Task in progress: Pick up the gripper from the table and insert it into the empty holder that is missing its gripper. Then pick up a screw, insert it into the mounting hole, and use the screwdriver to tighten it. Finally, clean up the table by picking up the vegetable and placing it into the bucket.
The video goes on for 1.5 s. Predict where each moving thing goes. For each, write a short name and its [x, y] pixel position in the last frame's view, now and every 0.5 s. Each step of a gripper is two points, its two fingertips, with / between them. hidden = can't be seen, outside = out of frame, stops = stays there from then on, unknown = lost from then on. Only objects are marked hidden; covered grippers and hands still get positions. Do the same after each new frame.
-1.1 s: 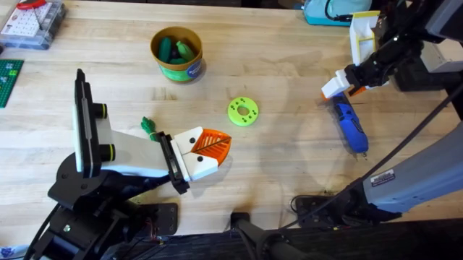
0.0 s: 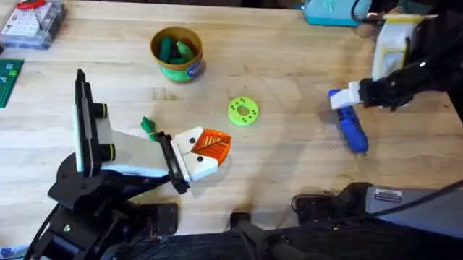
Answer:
right gripper: [333, 103]/[364, 106] [327, 107]/[354, 108] [329, 108]/[352, 107] [333, 108]/[349, 107]

